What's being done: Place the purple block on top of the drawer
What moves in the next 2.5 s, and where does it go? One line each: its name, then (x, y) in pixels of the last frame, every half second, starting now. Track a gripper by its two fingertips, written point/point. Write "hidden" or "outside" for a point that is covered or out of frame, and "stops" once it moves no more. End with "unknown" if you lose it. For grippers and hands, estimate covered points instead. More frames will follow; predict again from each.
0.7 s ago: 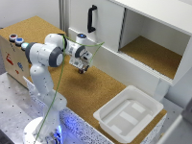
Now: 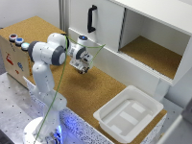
gripper: (86, 69)/(79, 65) (84, 67)/(81, 65) (81, 50)/(77, 49) (73, 34)/(69, 34) (63, 27)/(60, 29) (55, 27)/(52, 28)

